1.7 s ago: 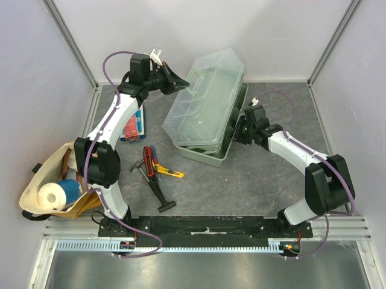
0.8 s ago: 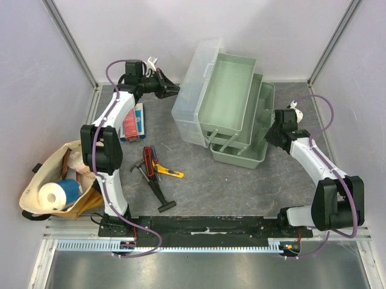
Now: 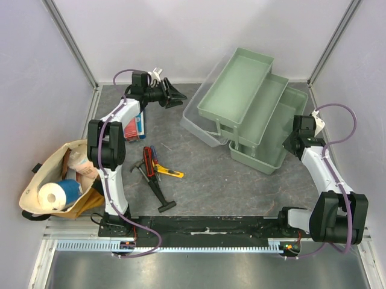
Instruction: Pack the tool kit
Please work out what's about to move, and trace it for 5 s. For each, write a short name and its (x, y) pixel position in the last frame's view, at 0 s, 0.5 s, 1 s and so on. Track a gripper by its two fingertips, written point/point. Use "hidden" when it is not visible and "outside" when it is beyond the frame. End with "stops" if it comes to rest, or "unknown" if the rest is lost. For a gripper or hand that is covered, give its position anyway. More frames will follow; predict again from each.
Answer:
green toolbox with clear lid: (245, 111) (251, 109) (251, 105) (243, 107) stops
red and black utility knife: (148, 161) (148, 161) (148, 161) (148, 161) (148, 161) (148, 161) (149, 162) (152, 161) (154, 137) (166, 99) (196, 93)
yellow utility knife: (168, 171) (168, 171) (168, 171) (168, 171) (168, 171) (169, 171) (171, 171) (180, 172) stops
blue and red screwdriver: (156, 161) (156, 161) (156, 161) (156, 161) (156, 161) (156, 161) (158, 161) (166, 159) stops
robot's left gripper: (183, 102)/(186, 98) (189, 112)/(193, 108) (193, 119)/(196, 118) (185, 124)/(189, 124) (165, 117)/(178, 113) (144, 153)/(158, 149) (146, 160)/(153, 158) (149, 160)/(154, 158) (149, 145)/(153, 144) (165, 90)/(169, 89) (217, 77)/(221, 77)
robot's right gripper: (290, 147)/(290, 147) (292, 146)/(293, 146) (291, 139)/(291, 139) (286, 119)/(298, 129) (289, 100)/(304, 111) (278, 105)/(292, 112) (277, 107)/(291, 115) (277, 109)/(290, 117) (277, 109)/(291, 117) (276, 109)/(289, 116) (262, 109)/(276, 114)

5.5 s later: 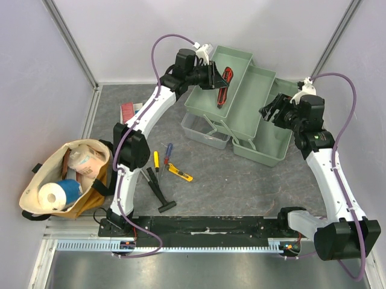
yellow utility knife: (180, 172) (180, 172) (180, 172) (180, 172) (180, 172) (180, 172) (179, 173) (178, 171) (177, 153) (186, 98) (210, 79)
robot's left gripper: (224, 85)/(227, 85) (223, 87)/(230, 87) (218, 86)/(228, 87) (180, 98)/(191, 98) (165, 152)/(176, 148) (169, 169)/(177, 162) (172, 174)/(180, 167) (175, 171)/(178, 169) (171, 152)/(174, 150) (173, 92)/(176, 91) (208, 70)/(211, 70)
robot's right gripper: (261, 110)/(275, 115) (265, 108)/(279, 114) (266, 107)/(279, 113) (267, 107)/(280, 115) (272, 107)/(285, 116) (271, 110)/(285, 119) (271, 113)/(285, 122) (273, 114)/(286, 124) (273, 114)/(287, 124) (277, 113)/(291, 123) (280, 112)/(294, 122)

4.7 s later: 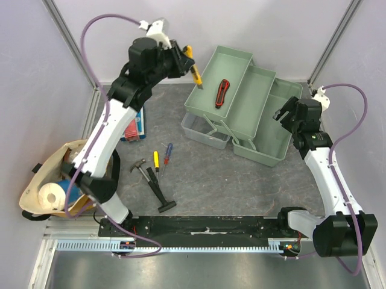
yellow utility knife: (194, 67) (211, 83) (208, 91) (207, 94) stops
steel claw hammer: (149, 181) (149, 181) (149, 181) (149, 181) (149, 181) (149, 181) (149, 182) (148, 183) (147, 165) (161, 127) (184, 97)
robot's left gripper: (189, 62)/(193, 61) (210, 83)/(213, 83) (205, 86)/(208, 86) (198, 78)/(210, 75) (151, 103)/(167, 97) (142, 163)/(154, 156) (140, 175)/(146, 171) (143, 177)/(145, 175) (142, 166)/(142, 166) (158, 110)/(158, 110) (186, 80)/(186, 80)
robot's right gripper: (279, 112)/(293, 122) (281, 112)/(295, 122) (279, 112)/(293, 122) (278, 112)/(292, 122) (268, 104)/(283, 112) (260, 92)/(275, 99) (258, 90)/(274, 97) (258, 90)/(274, 97) (257, 91)/(272, 97) (211, 107)/(223, 101) (183, 115)/(190, 106)

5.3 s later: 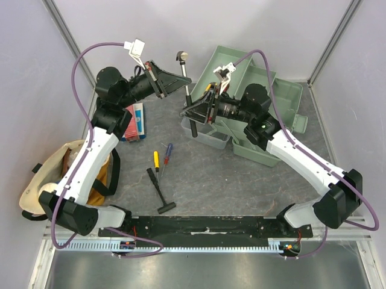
steel claw hammer: (188, 94) (217, 81) (256, 94) (282, 109) (272, 114) (262, 119) stops
robot's left gripper: (189, 79)/(189, 79) (178, 78)/(187, 80) (170, 86)/(184, 86) (170, 93)/(183, 92) (169, 95)/(182, 93) (157, 117)/(171, 112) (148, 145)/(161, 139) (146, 174)/(155, 169) (149, 182)/(156, 179) (149, 182)/(158, 178) (153, 181)/(153, 181)
robot's right gripper: (182, 112)/(183, 109) (204, 95)/(206, 95) (281, 100)/(285, 101) (277, 122)/(280, 123) (267, 128)/(269, 129) (256, 123)/(261, 126) (263, 120)/(270, 124) (282, 111)/(290, 116) (285, 107)/(293, 113) (285, 105)/(294, 111) (284, 104)/(293, 111)

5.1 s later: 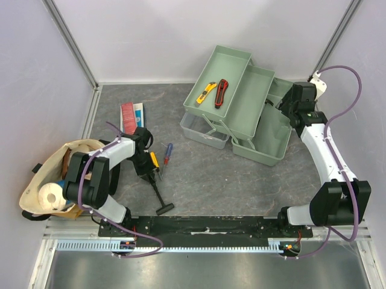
black mallet: (158, 193) (170, 159) (181, 124) (208, 108) (247, 98) (276, 113) (267, 124) (270, 126) (269, 135) stops
robot's left gripper: (153, 180)/(153, 180) (157, 132)/(157, 132) (174, 99)/(174, 99) (181, 97)/(181, 97) (170, 109)/(178, 107) (171, 119)/(181, 115) (170, 126)/(180, 123) (160, 134)/(176, 129) (159, 145)/(172, 141) (148, 149)/(160, 144) (144, 160)/(154, 156)
robot's right gripper: (283, 104)/(293, 111) (255, 89)/(271, 93) (192, 117)/(199, 105) (180, 122)/(180, 122) (237, 104)/(237, 104) (277, 117)/(277, 117) (267, 129)/(267, 129) (273, 130)/(274, 130) (273, 131)/(282, 134) (244, 69)/(259, 72) (175, 119)/(187, 115)

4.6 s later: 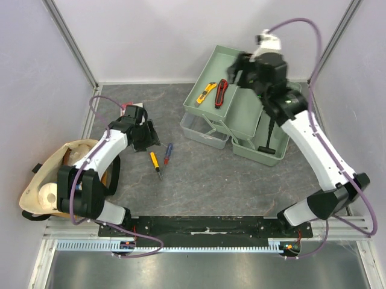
yellow-handled screwdriver: (156, 165) (156, 165) (156, 165) (155, 165) (154, 168) (158, 147) (183, 119) (195, 112) (196, 106) (247, 80) (249, 89)
robot's left gripper: (146, 149)/(158, 144) (145, 162)/(154, 157) (147, 162)/(157, 157) (148, 161)/(157, 156) (153, 160)/(153, 160) (152, 143)/(152, 143) (184, 102)/(184, 102) (196, 100)/(196, 100) (184, 95)/(195, 96) (163, 99)/(180, 97) (154, 128)/(169, 124)
robot's right gripper: (229, 70)/(245, 71) (174, 123)/(186, 119) (170, 142)/(181, 138) (169, 157)/(181, 152) (169, 154)/(181, 150) (173, 145)/(188, 140) (204, 134)/(222, 130) (190, 134)/(201, 129) (195, 124)/(195, 124) (239, 95)/(239, 95) (247, 105)/(247, 105)

